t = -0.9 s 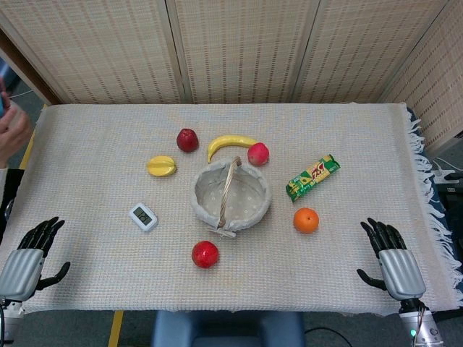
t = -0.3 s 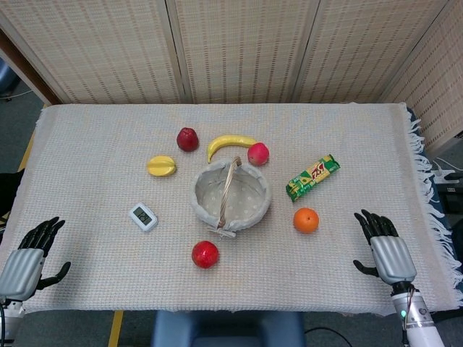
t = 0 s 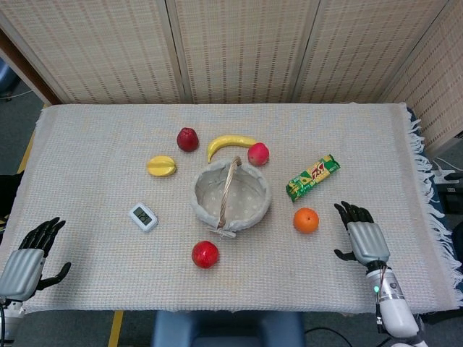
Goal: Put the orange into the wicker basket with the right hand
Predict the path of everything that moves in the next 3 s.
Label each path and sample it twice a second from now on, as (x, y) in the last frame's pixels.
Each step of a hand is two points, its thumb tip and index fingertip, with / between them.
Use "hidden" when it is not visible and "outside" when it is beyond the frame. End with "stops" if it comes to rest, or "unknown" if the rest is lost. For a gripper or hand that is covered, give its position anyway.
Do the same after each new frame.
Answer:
orange: (306, 220) (306, 220) (306, 220) (303, 213) (292, 192) (260, 189) (246, 202)
right robot hand: (335, 251)/(335, 205) (300, 247)/(297, 203) (300, 241)/(300, 200) (294, 227)/(298, 187) (281, 203)/(286, 164) (249, 200)/(251, 168) (241, 210)/(240, 167)

